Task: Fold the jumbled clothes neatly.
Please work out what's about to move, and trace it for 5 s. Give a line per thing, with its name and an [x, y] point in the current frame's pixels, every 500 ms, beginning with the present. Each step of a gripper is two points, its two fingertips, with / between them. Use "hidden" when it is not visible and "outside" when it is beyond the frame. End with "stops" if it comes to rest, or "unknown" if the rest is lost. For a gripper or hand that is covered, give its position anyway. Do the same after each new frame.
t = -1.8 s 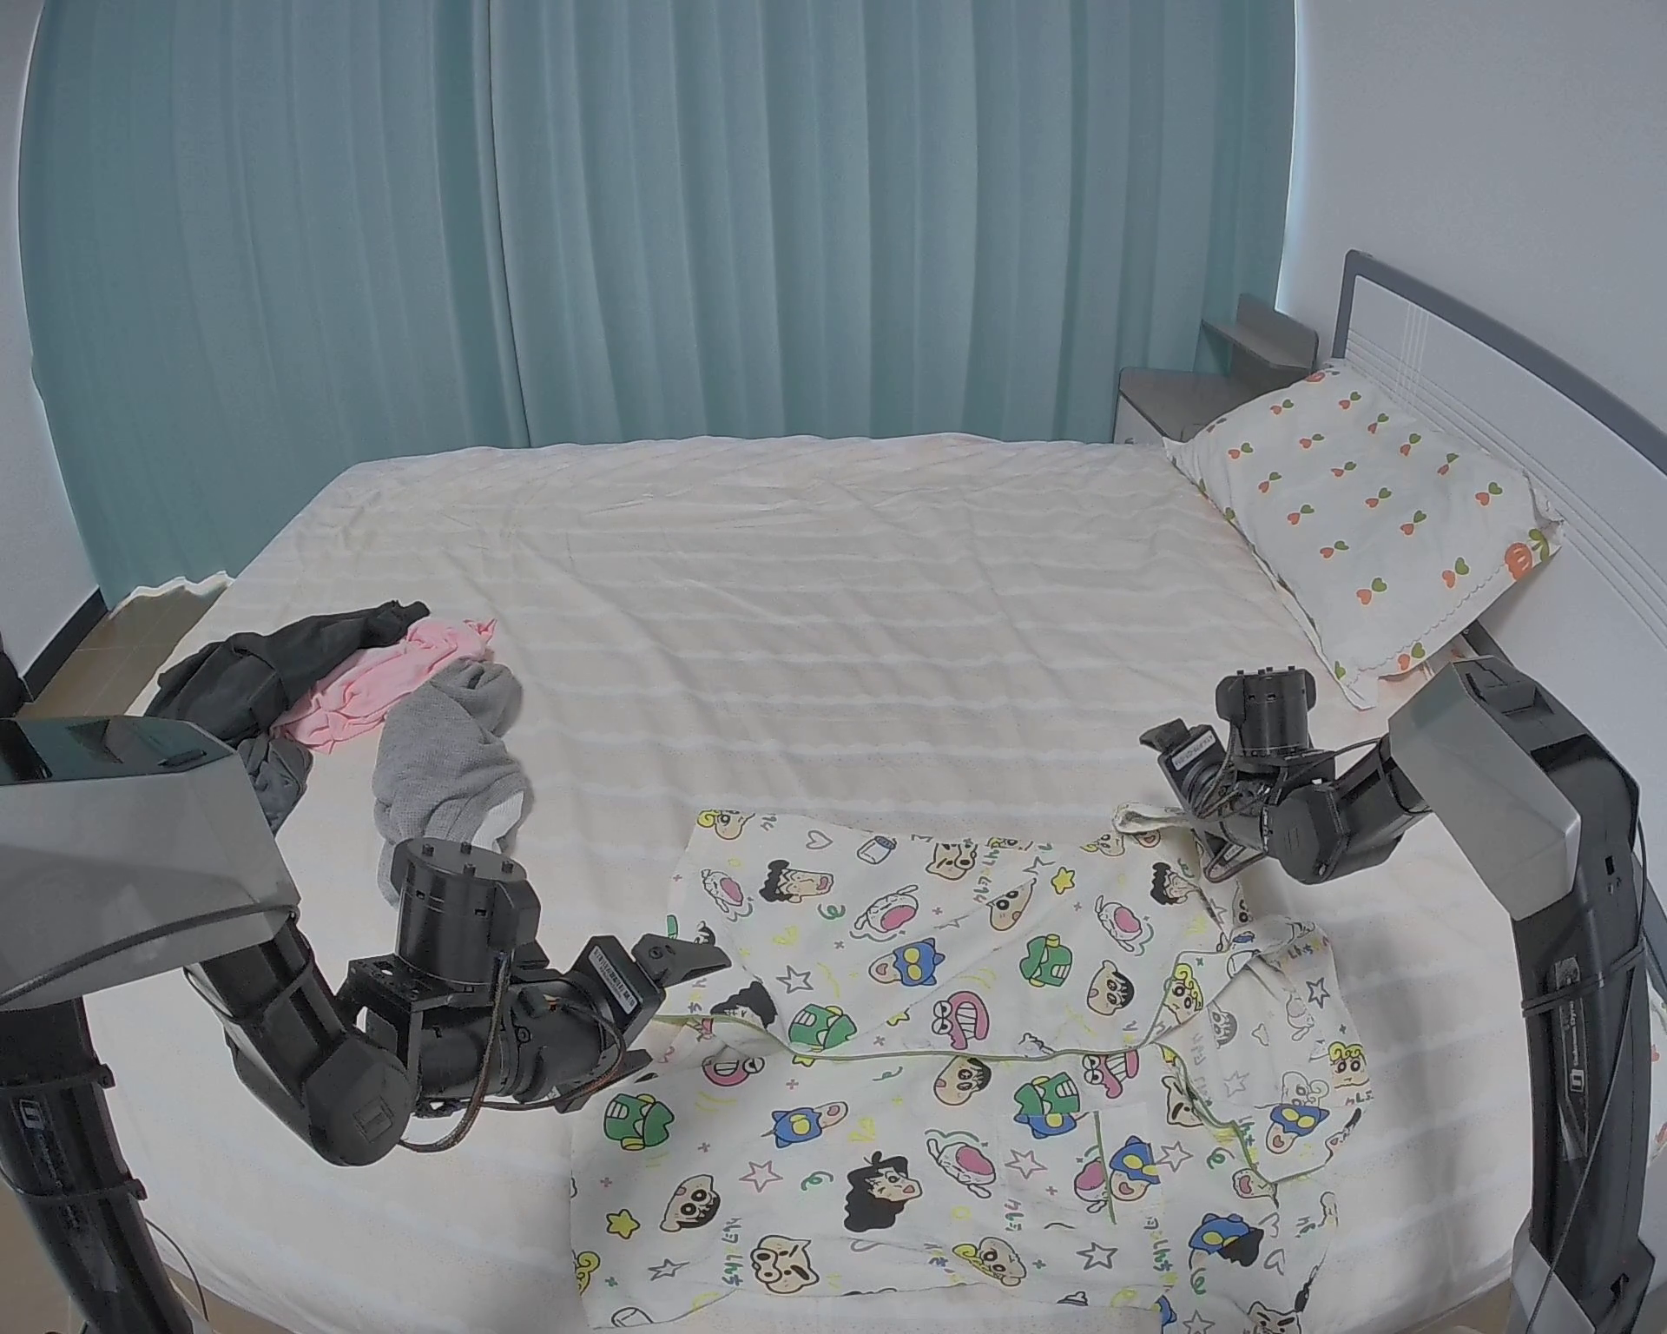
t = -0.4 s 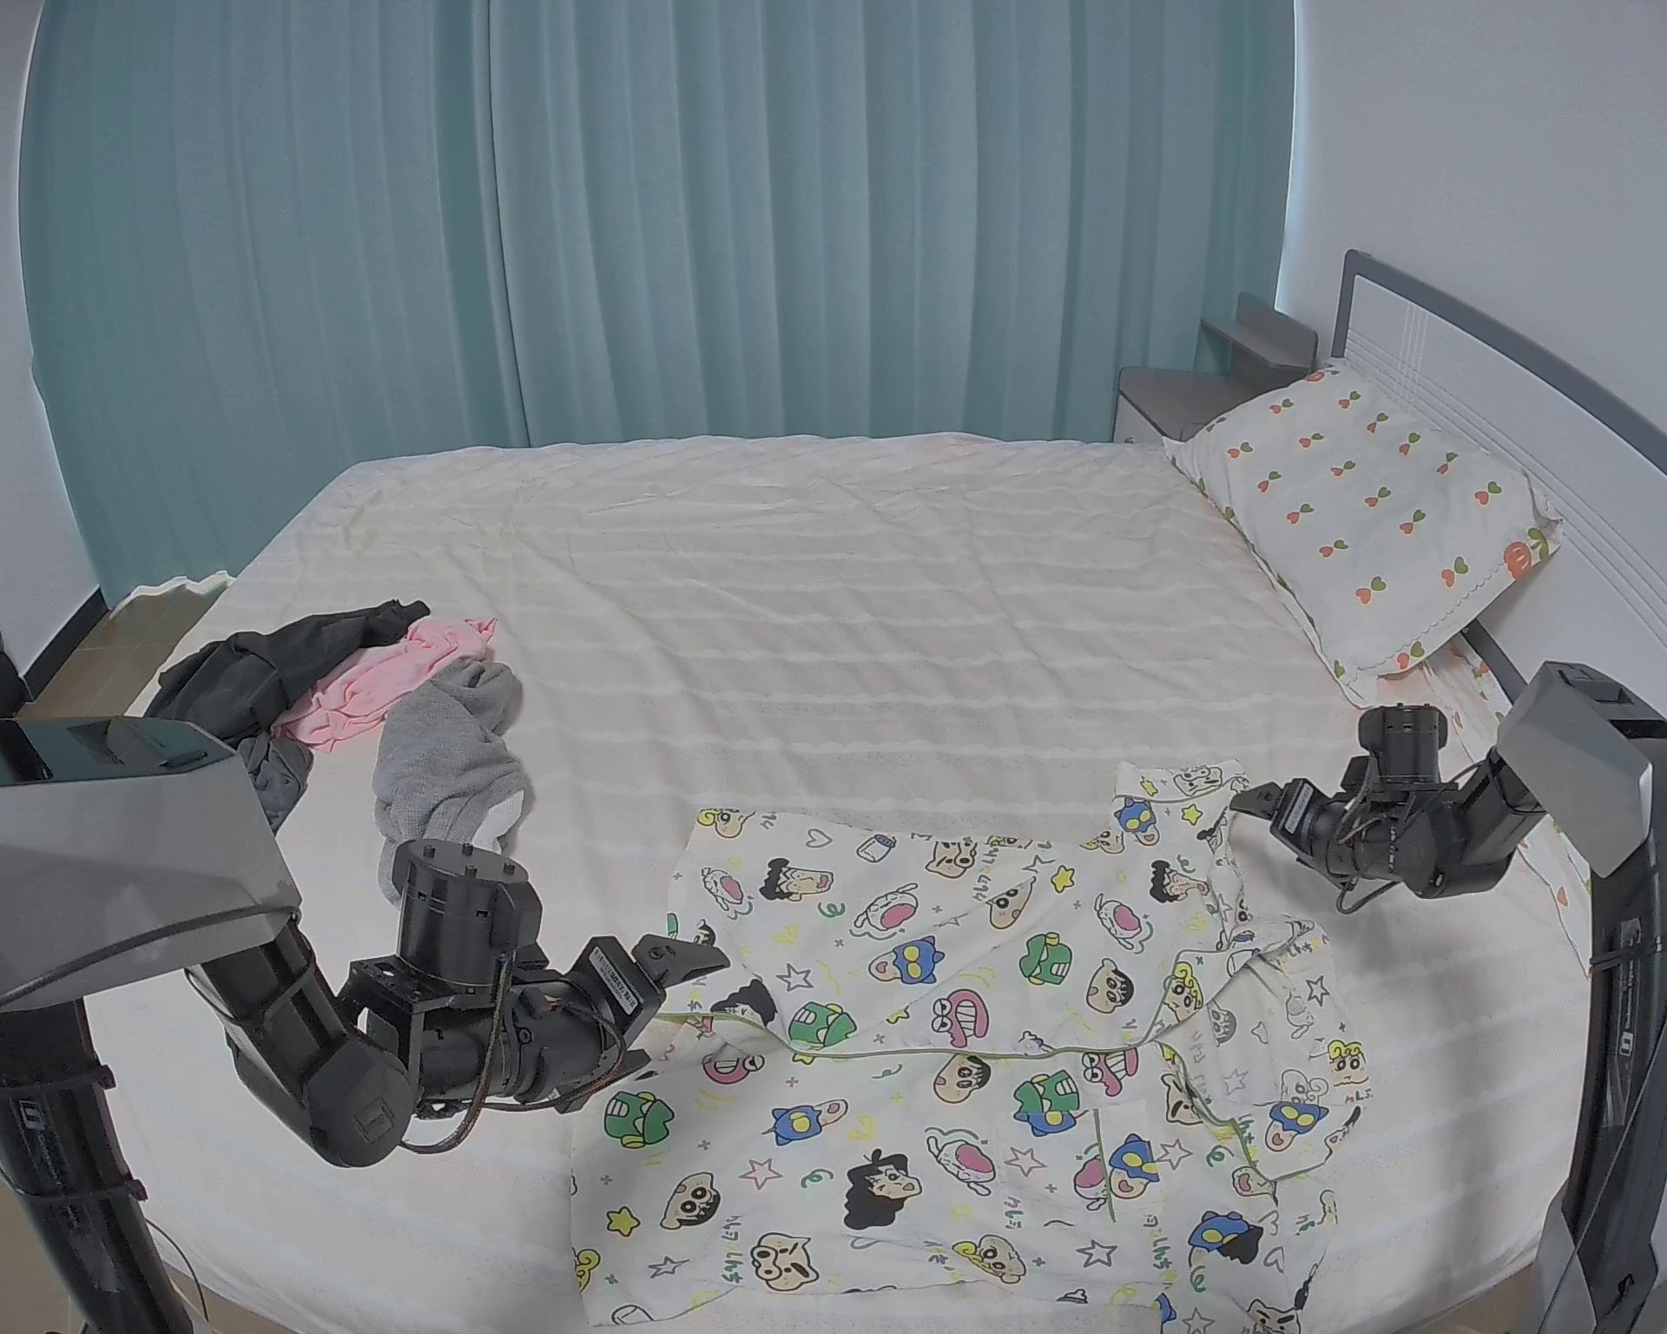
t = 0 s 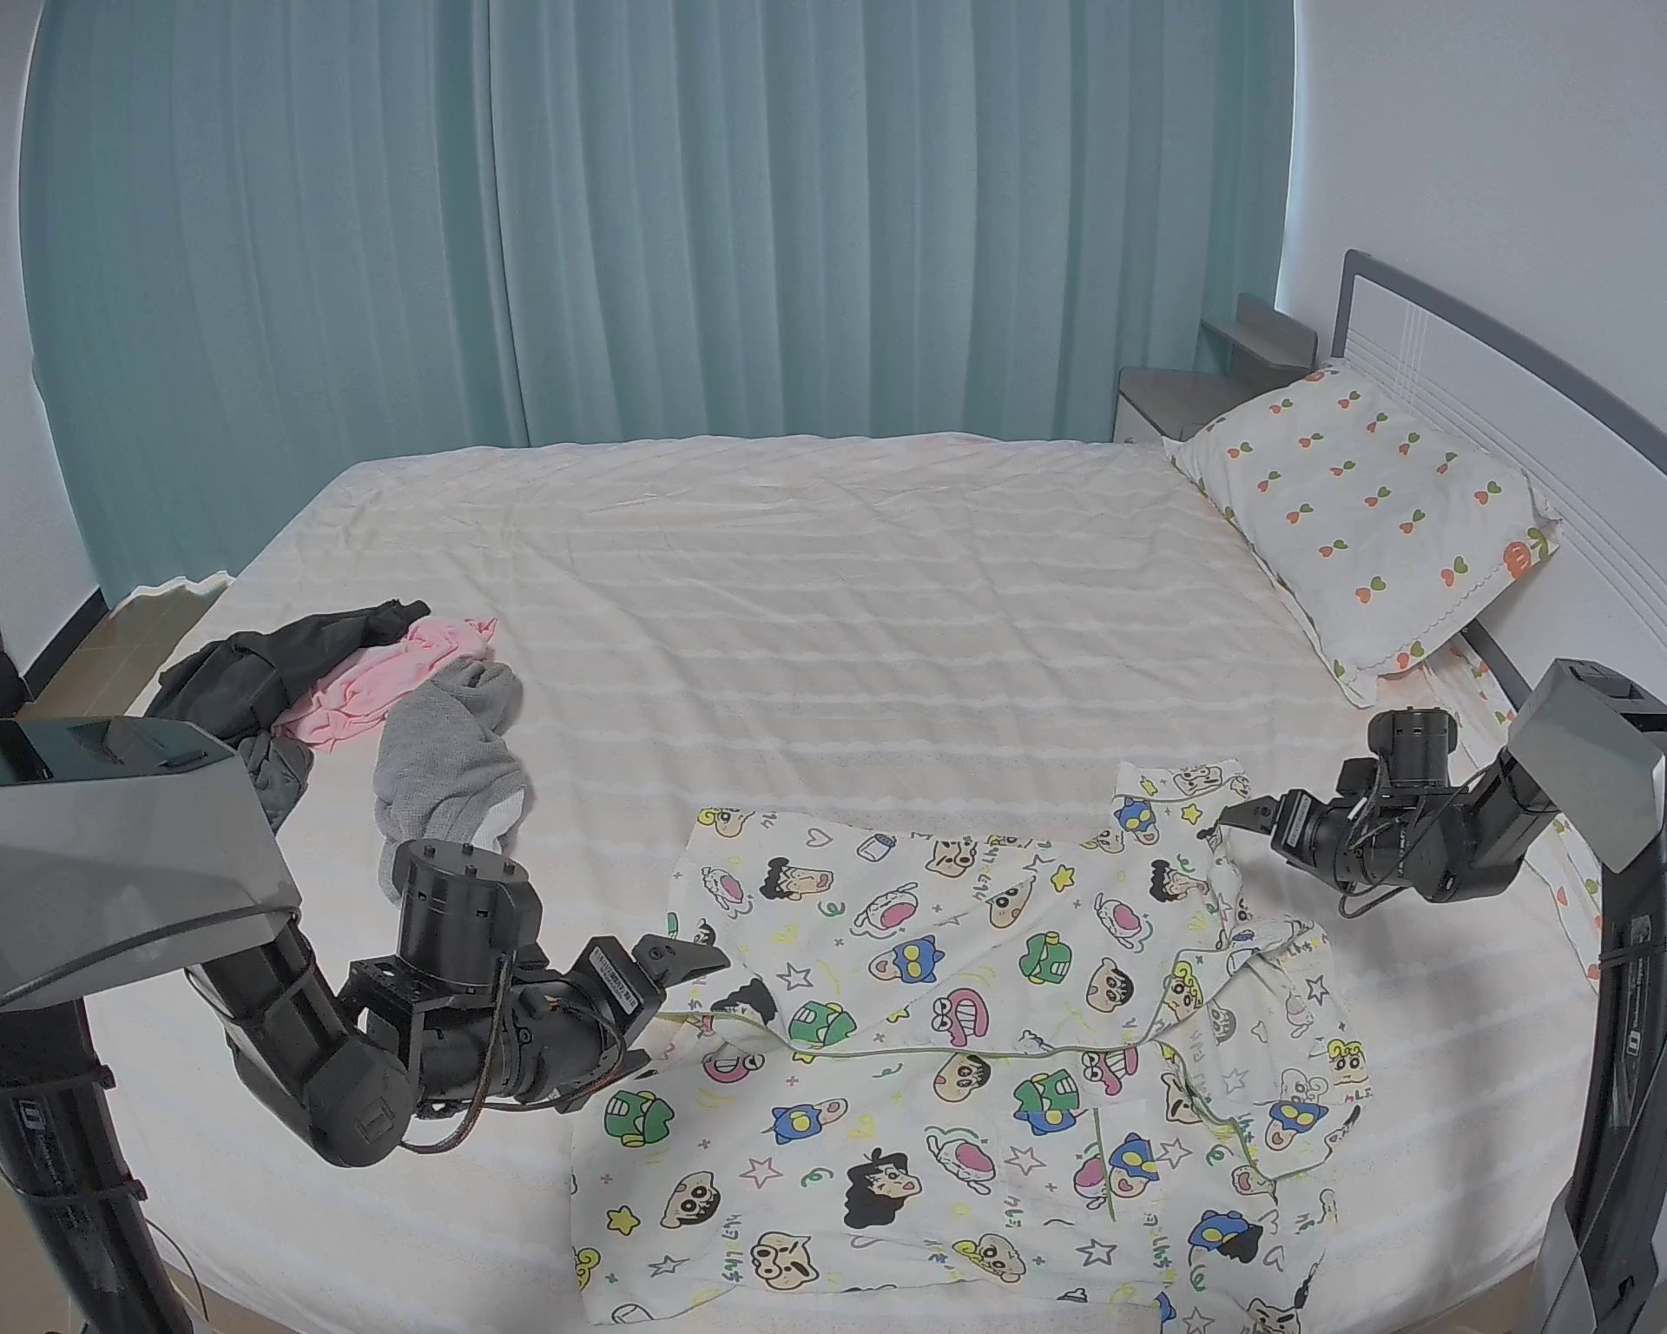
robot's left gripper: [646, 1055]/[720, 962] [646, 1055]/[721, 962] [646, 1056]/[721, 963] [647, 1056]/[722, 964] [648, 1037]/[721, 943] [656, 888]/[742, 805] [659, 846]/[752, 799] [671, 854]/[759, 808] [710, 857]/[720, 852] [688, 866]/[692, 863] [663, 818]/[667, 815]
robot's right gripper: [1215, 818]/[1281, 858] [1191, 846]/[1235, 867] [1235, 843]/[1237, 844] [1250, 813]/[1253, 815] [1247, 793]/[1309, 835] [1277, 767]/[1328, 842] [1288, 785]/[1328, 871] [1277, 798]/[1318, 884] [1277, 800]/[1317, 885] stops

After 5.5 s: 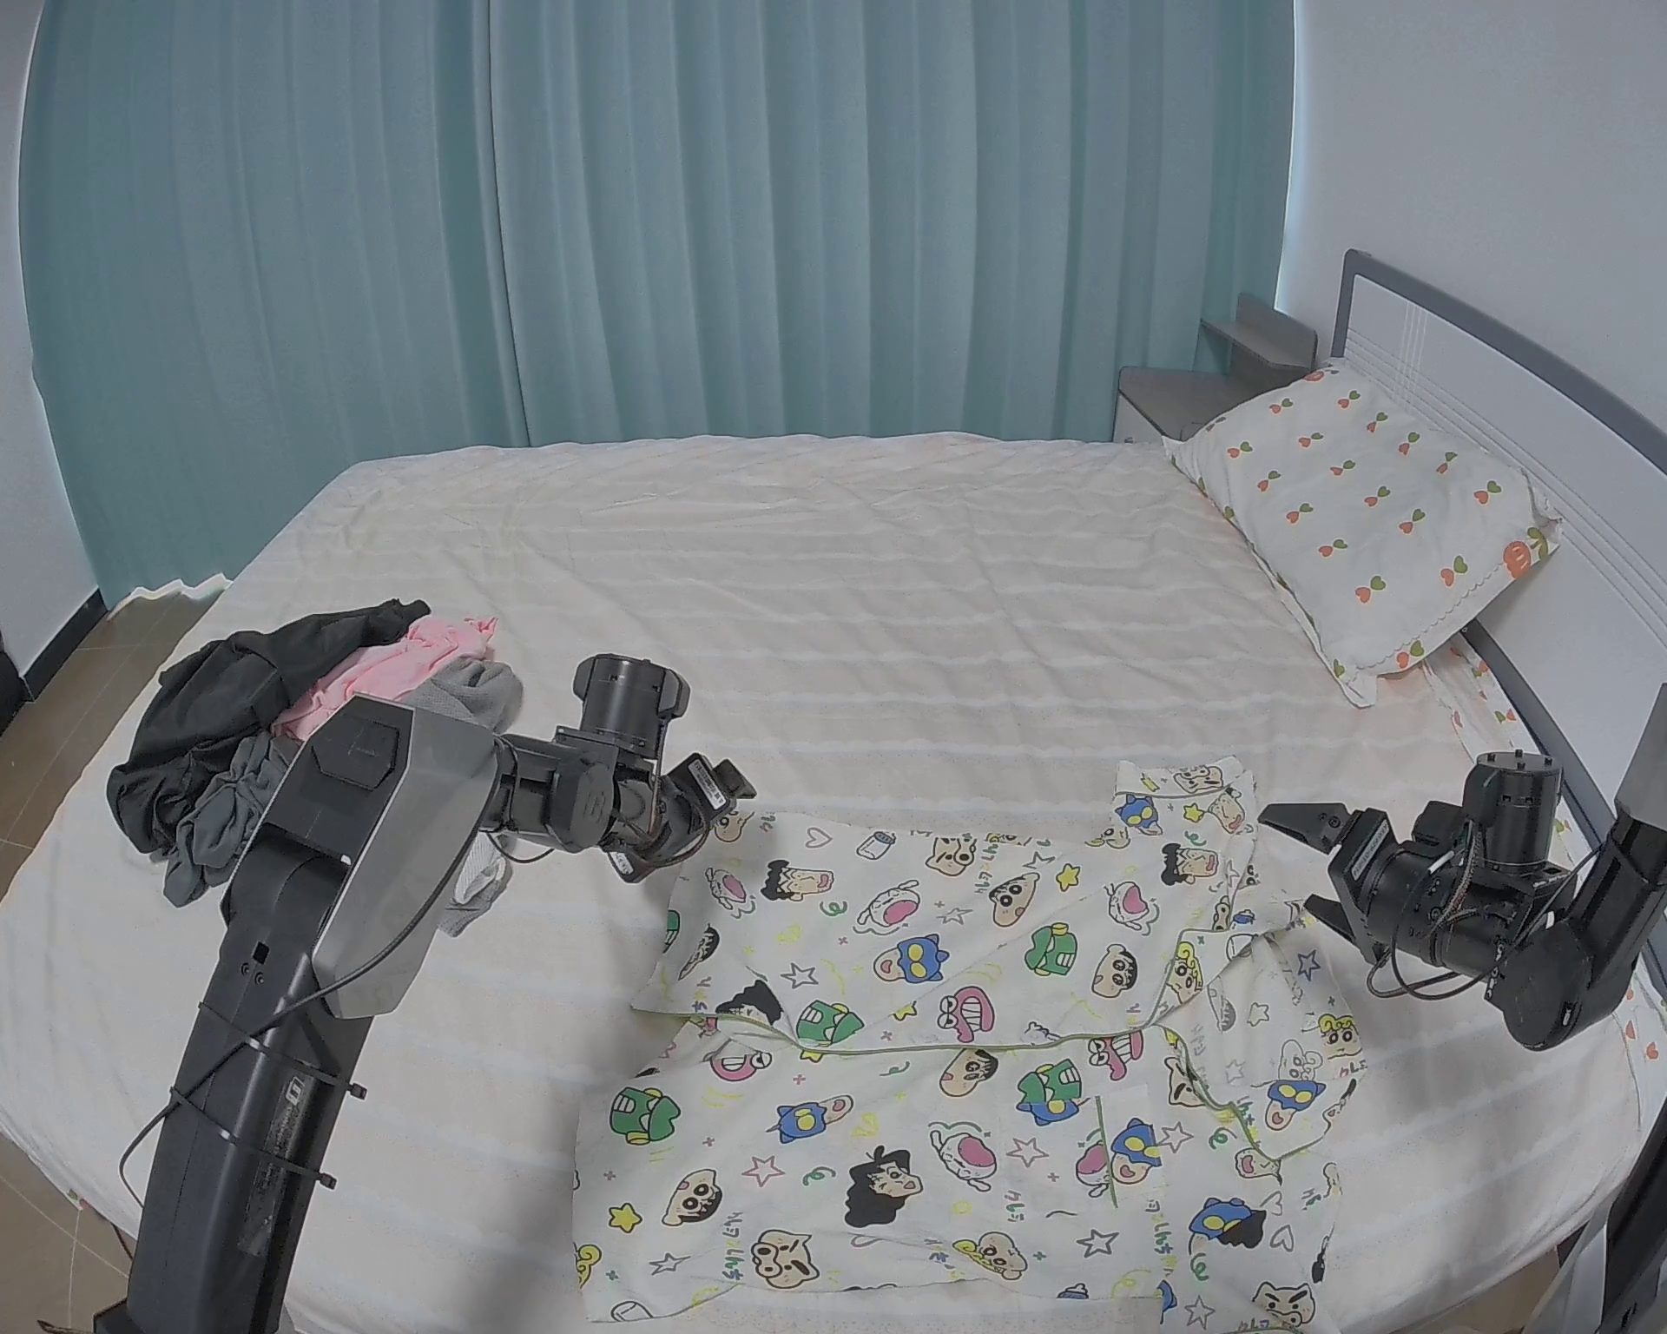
white cartoon-print shirt: [977, 1060] [977, 1060] [974, 1060] [973, 1059] [972, 1058] [972, 1058] [972, 1058] [968, 1019] [964, 976] [961, 947] [959, 930]
robot's left gripper: [663, 861]/[746, 799] [688, 895]/[752, 851] [694, 864]/[698, 861] [666, 860]/[684, 846] [609, 883]/[688, 817] [601, 747]/[682, 660] [609, 856]/[695, 772] [654, 1078]/[744, 1008] [632, 1185]/[736, 1131] [632, 1173]/[744, 1127] [618, 1166]/[732, 1128]
robot's right gripper: [1264, 817]/[1307, 901] [1253, 828]/[1298, 911] [1253, 828]/[1297, 911] [1253, 828]/[1297, 911] [1253, 830]/[1298, 913] [1256, 832]/[1302, 914] [1250, 853]/[1301, 928] [1245, 947]/[1310, 999] [1244, 996]/[1314, 1036] stops

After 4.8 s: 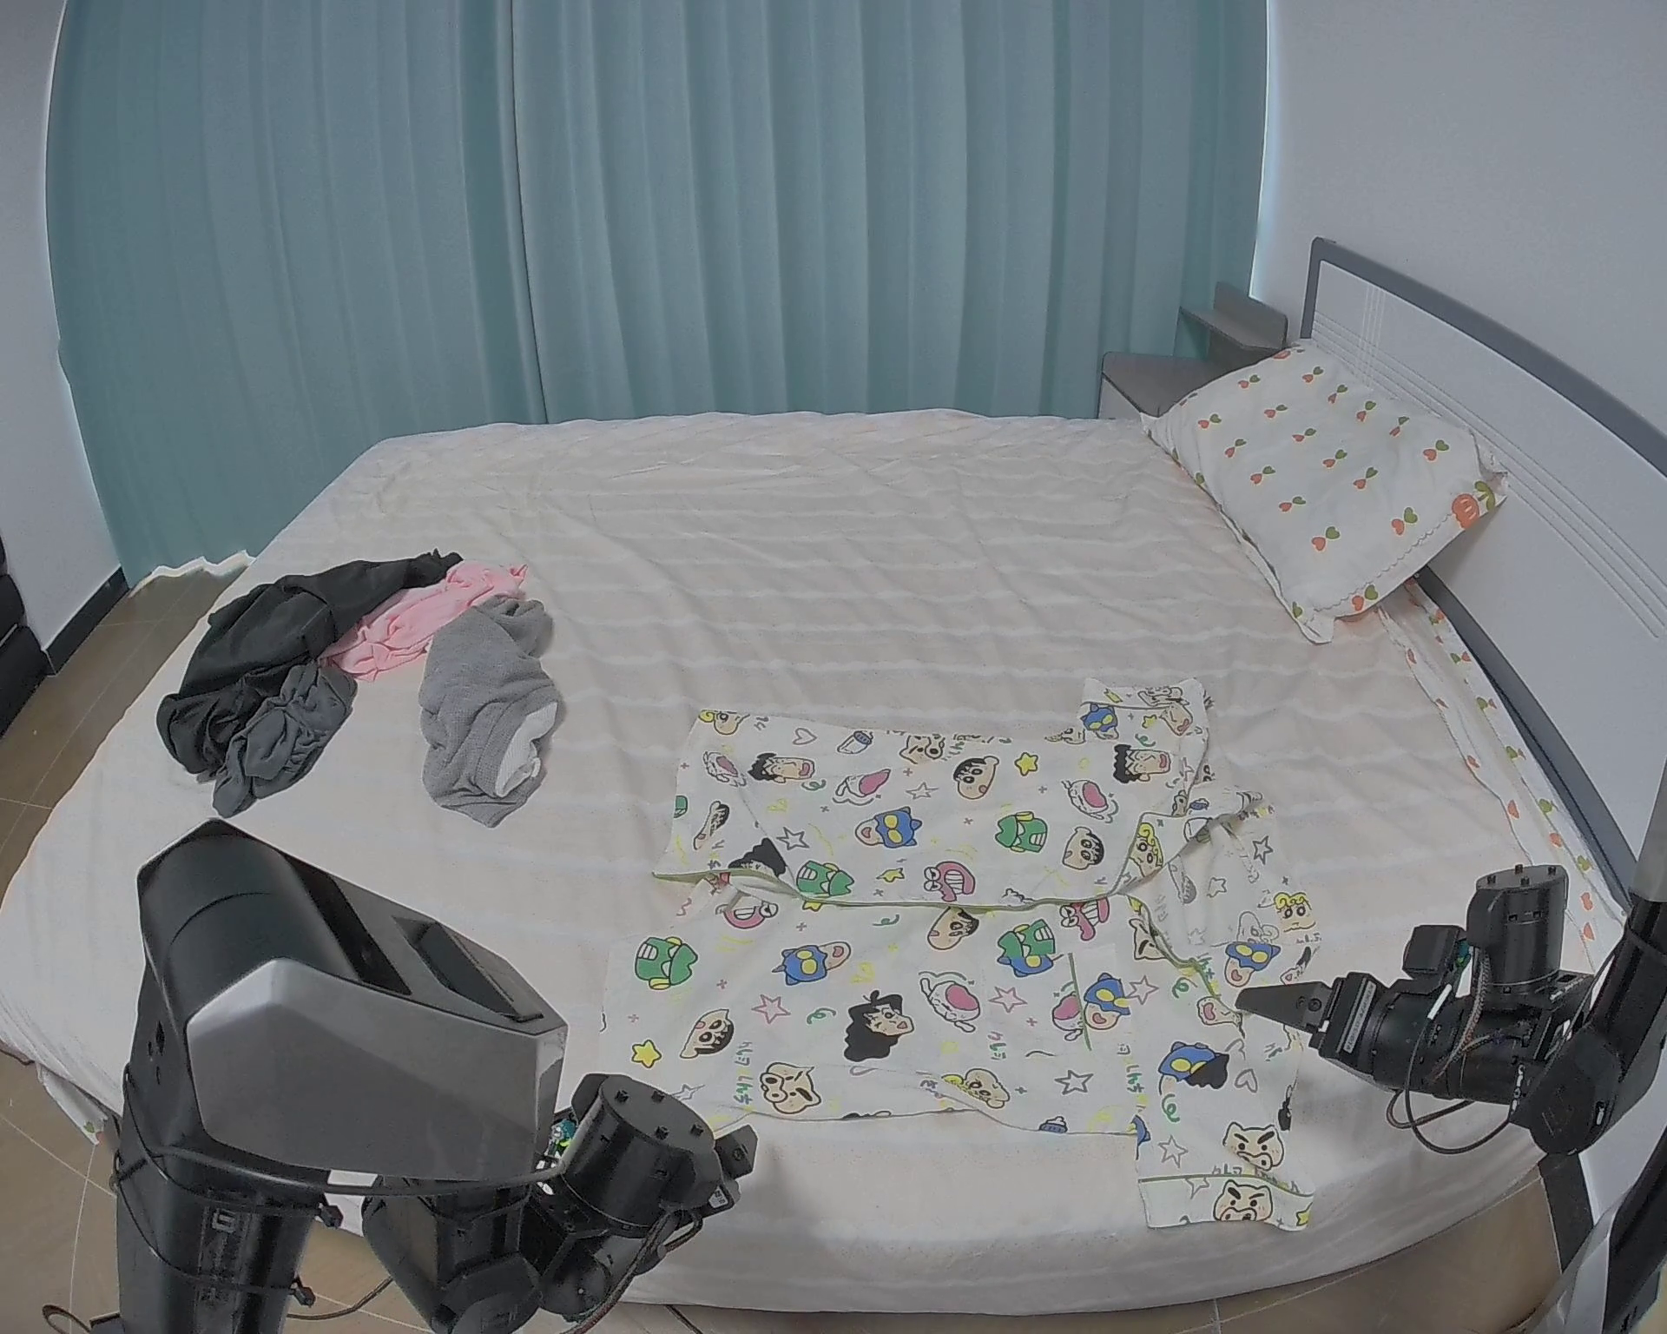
robot's left gripper: [627, 1174]/[740, 1130] [613, 1156]/[730, 1126] [579, 1156]/[704, 1152] [598, 1123]/[721, 1133] [603, 1106]/[724, 1119] [632, 1109]/[689, 1115] [660, 1116]/[665, 1116] [636, 1113]/[641, 1113] [628, 1118]/[633, 1117] [628, 1127]/[633, 1127] [622, 1134]/[628, 1134]
robot's right gripper: [1243, 998]/[1313, 1038] [1244, 996]/[1314, 1037] [1244, 996]/[1314, 1037] [1244, 995]/[1314, 1035] [1244, 995]/[1314, 1035] [1246, 996]/[1316, 1037] [1259, 1060]/[1334, 1073] [1262, 1150]/[1336, 1133] [1209, 1179]/[1278, 1150] [1239, 1167]/[1242, 1166] [1251, 1211]/[1254, 1210]

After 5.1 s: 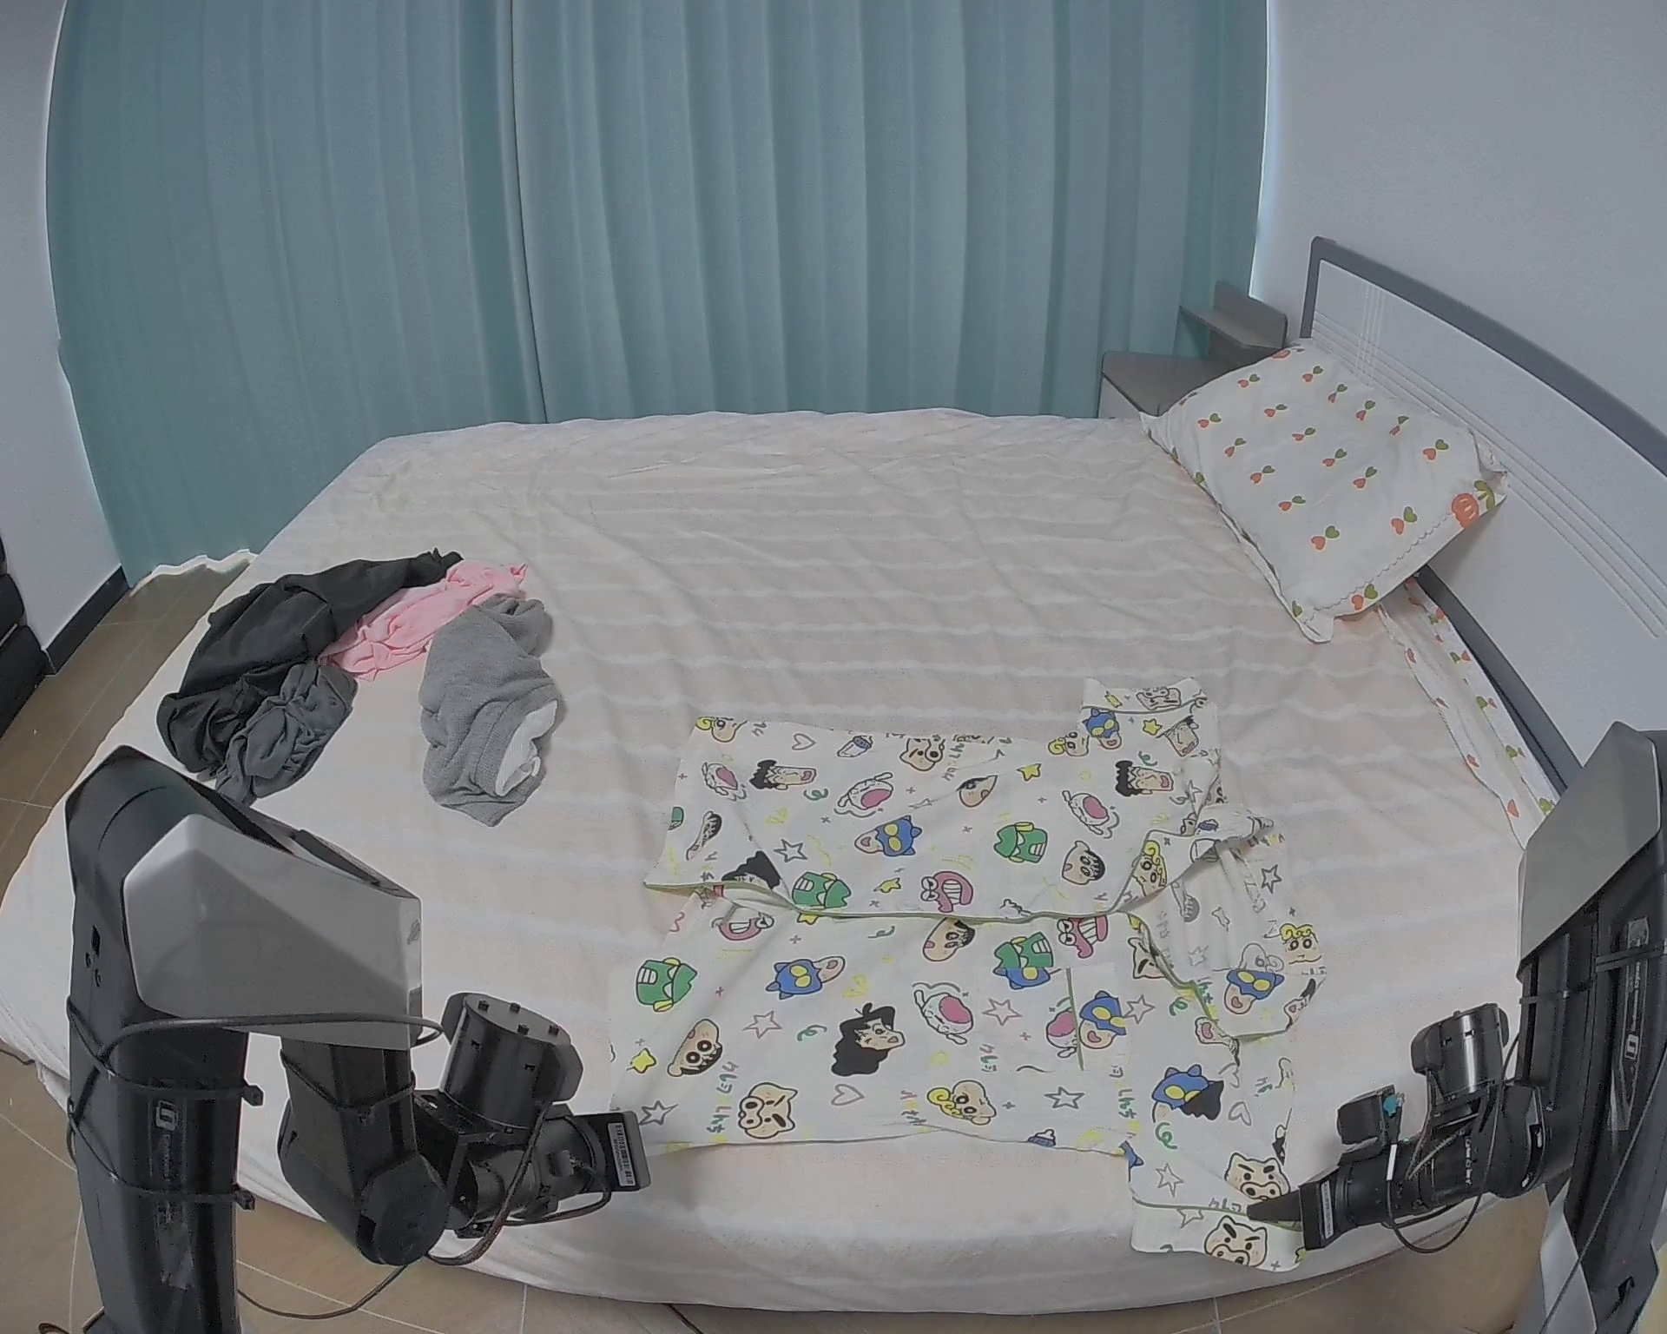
white cartoon-print shirt: [951, 948] [953, 962] [955, 977] [961, 962] [968, 928] [972, 908] stops
robot's left gripper: [619, 1139]/[624, 1139] [606, 1168]/[611, 1168] [614, 1173]/[620, 1173] [638, 1045]/[643, 1044] [652, 963]/[657, 962] [675, 917]/[680, 915] [634, 923]/[718, 873] [578, 918]/[655, 841] [588, 957]/[630, 847] [580, 937]/[615, 831] [580, 963]/[622, 864]
robot's right gripper: [1253, 1214]/[1256, 1212] [1276, 1250]/[1278, 1248] [1290, 1247]/[1292, 1245] [1305, 1106]/[1307, 1105] [1296, 997]/[1298, 997] [1289, 921]/[1292, 921] [1288, 902]/[1290, 902] [1290, 886]/[1292, 887] [1262, 877]/[1325, 896] [1254, 848]/[1313, 905] [1235, 901]/[1290, 978]

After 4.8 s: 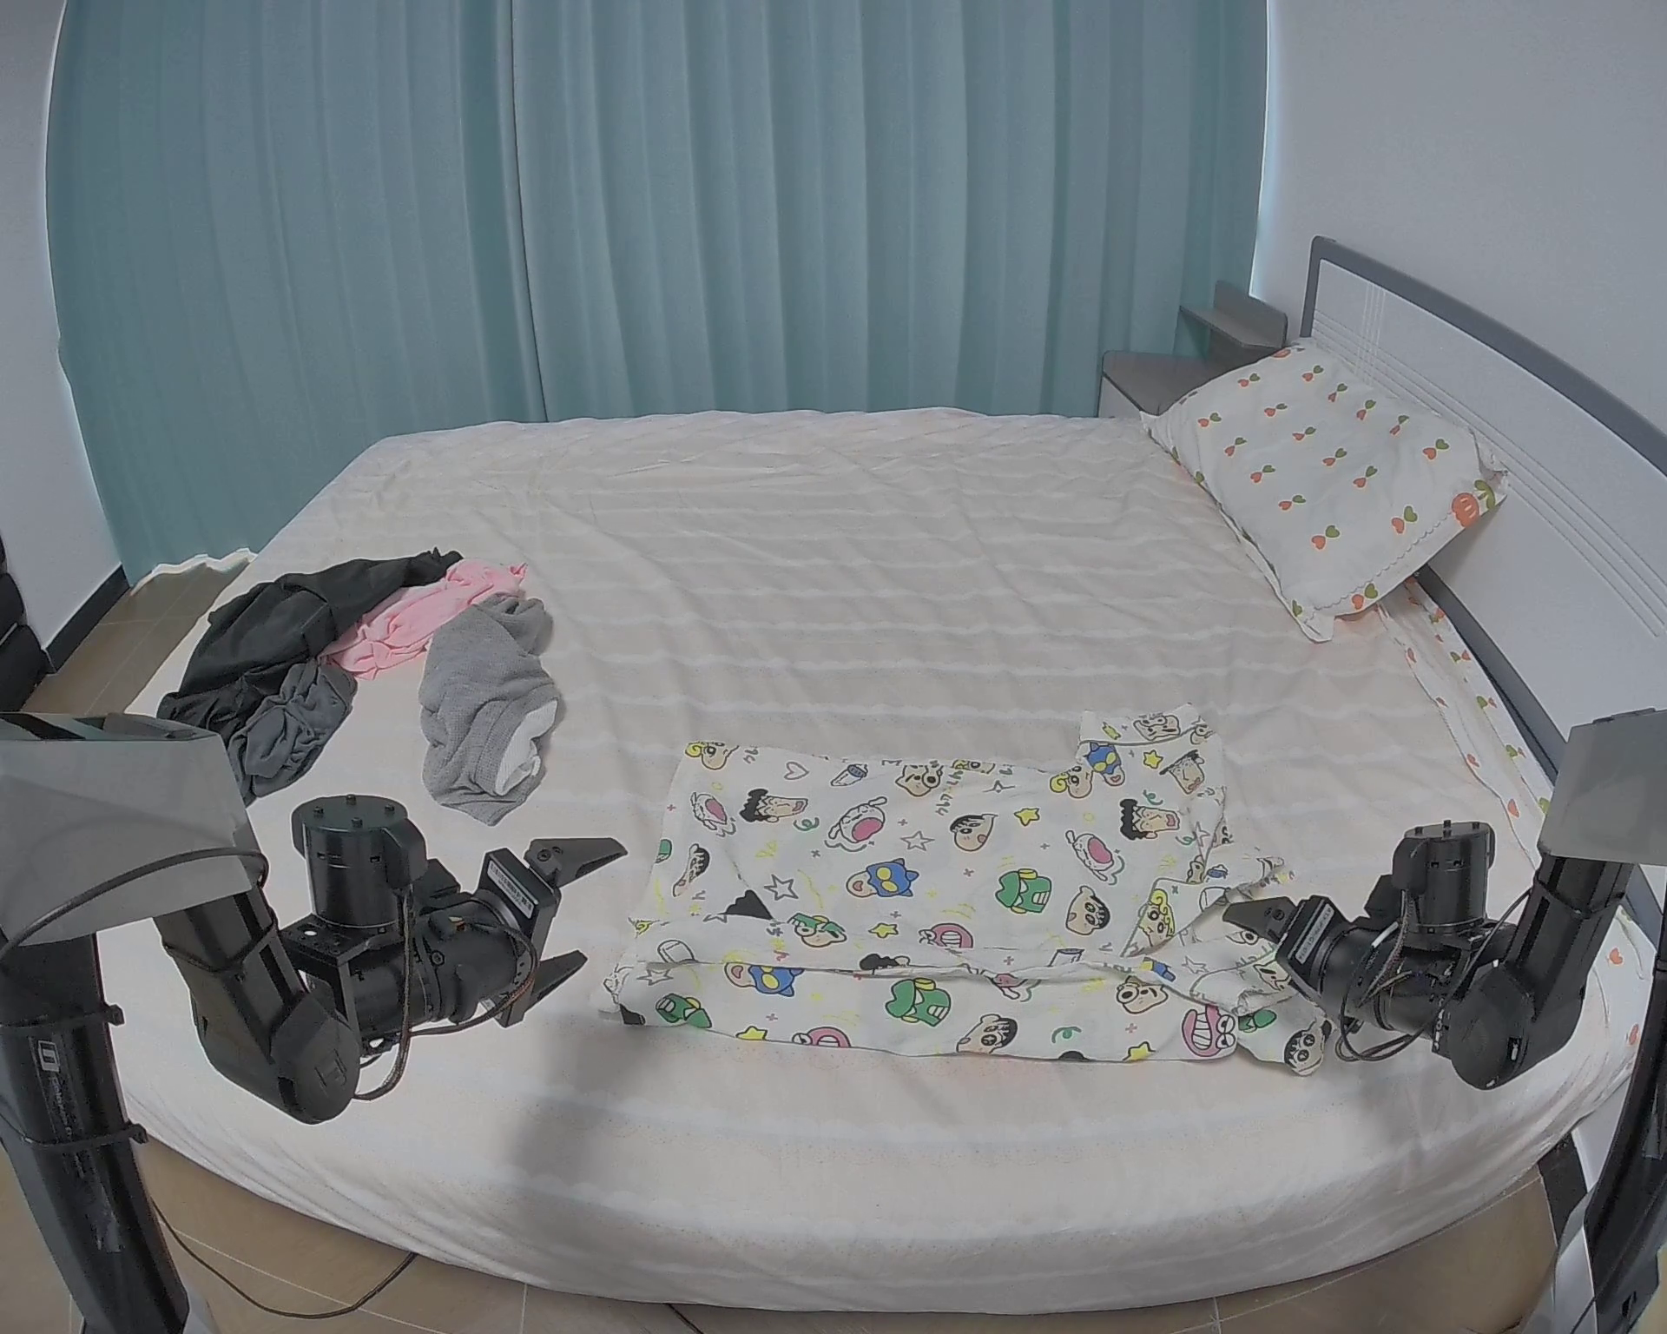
robot's left gripper: [582, 957]/[618, 854] [584, 976]/[634, 883] [587, 983]/[638, 891] [588, 984]/[639, 892] stops
robot's right gripper: [1234, 913]/[1295, 981] [1225, 933]/[1276, 1015] [1215, 918]/[1255, 1009] [1208, 927]/[1249, 1017] [1224, 972]/[1227, 976] [1227, 925]/[1230, 929] [1215, 981]/[1219, 983] [1185, 1030]/[1209, 1041] [1171, 999]/[1265, 1035] [1269, 931]/[1343, 961] [1261, 968]/[1328, 991]

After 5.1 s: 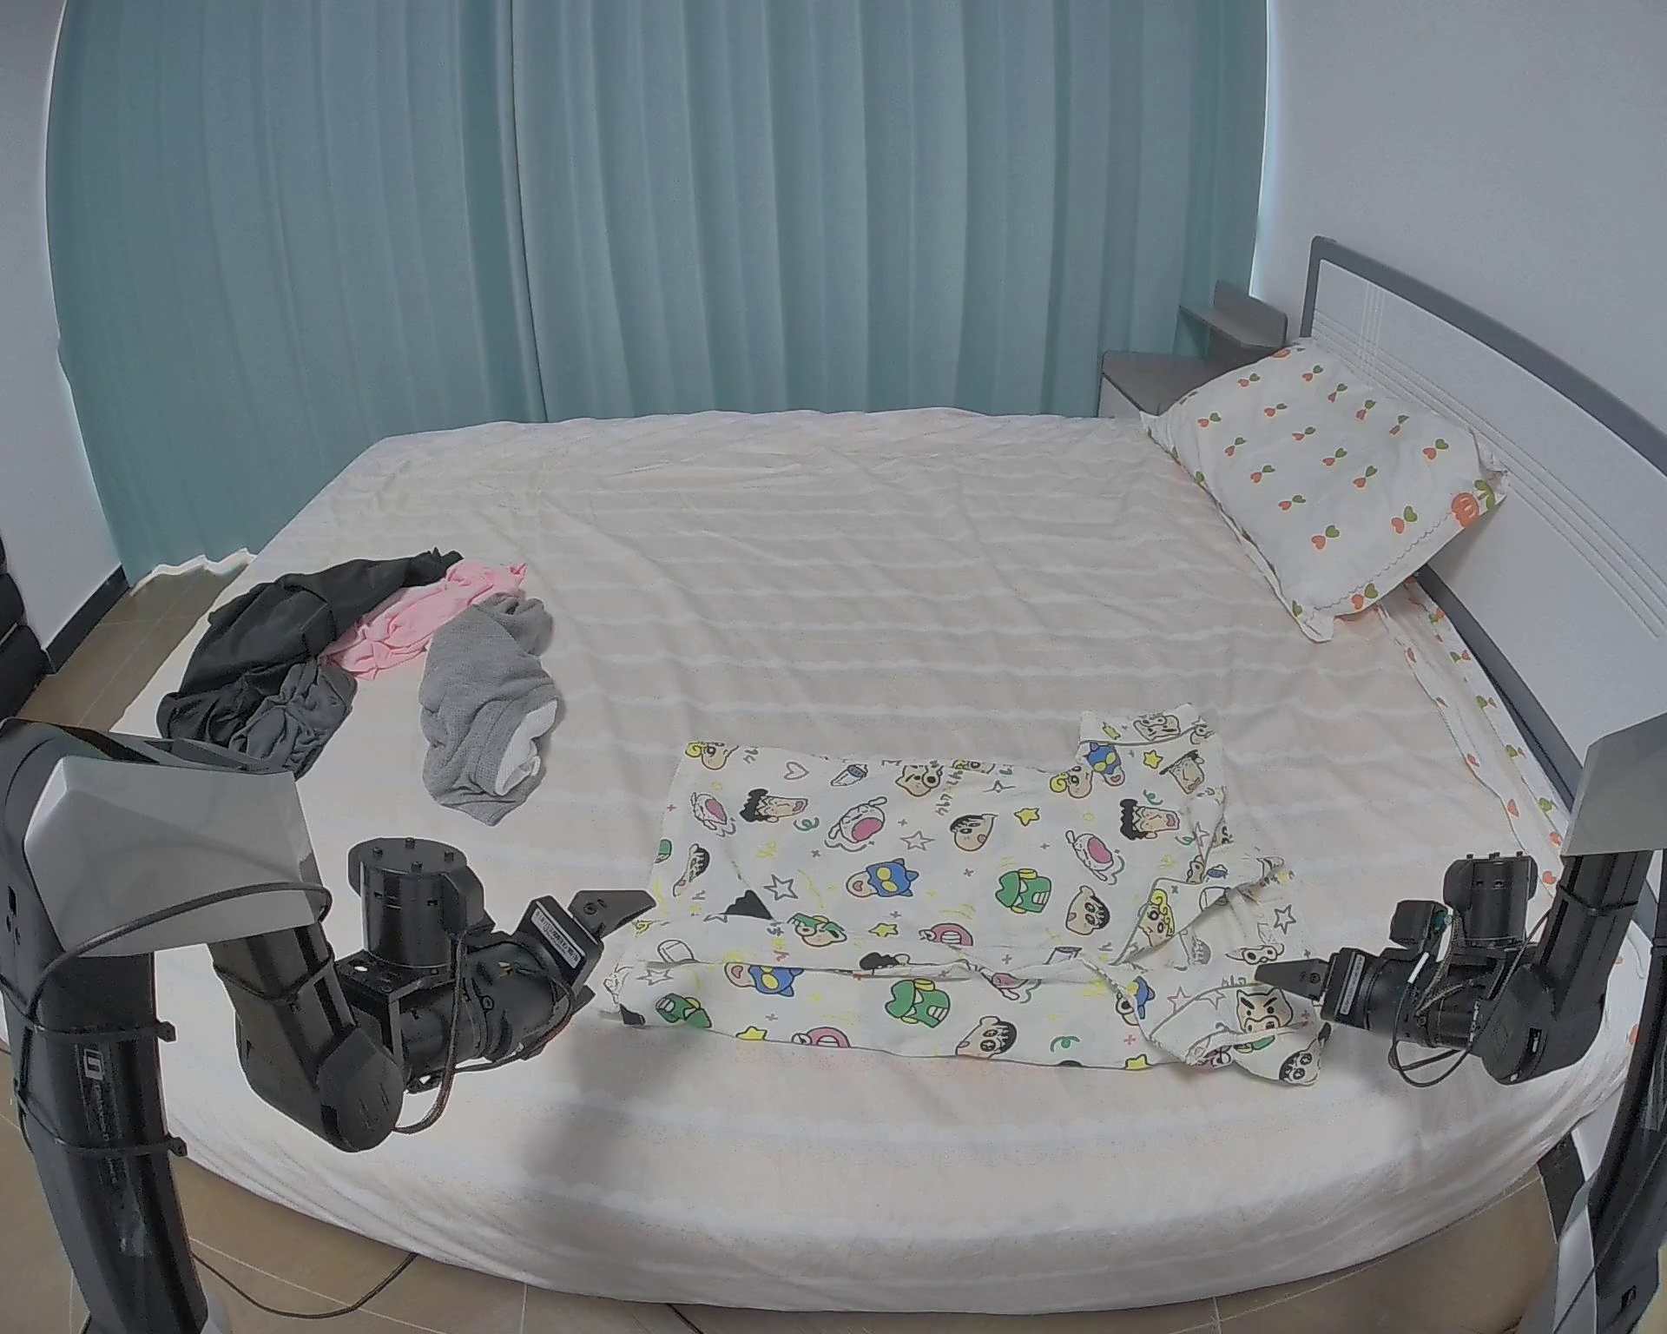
robot's right gripper: [1259, 976]/[1326, 997] [1253, 980]/[1320, 1001] [1286, 989]/[1289, 990] [1293, 995]/[1297, 996] [1280, 1033]/[1311, 1039] [1278, 950]/[1352, 959] [1094, 952]/[1170, 972] [1014, 989]/[1094, 1013] [988, 941]/[1072, 970] [971, 934]/[1058, 964] [979, 907]/[1064, 940]

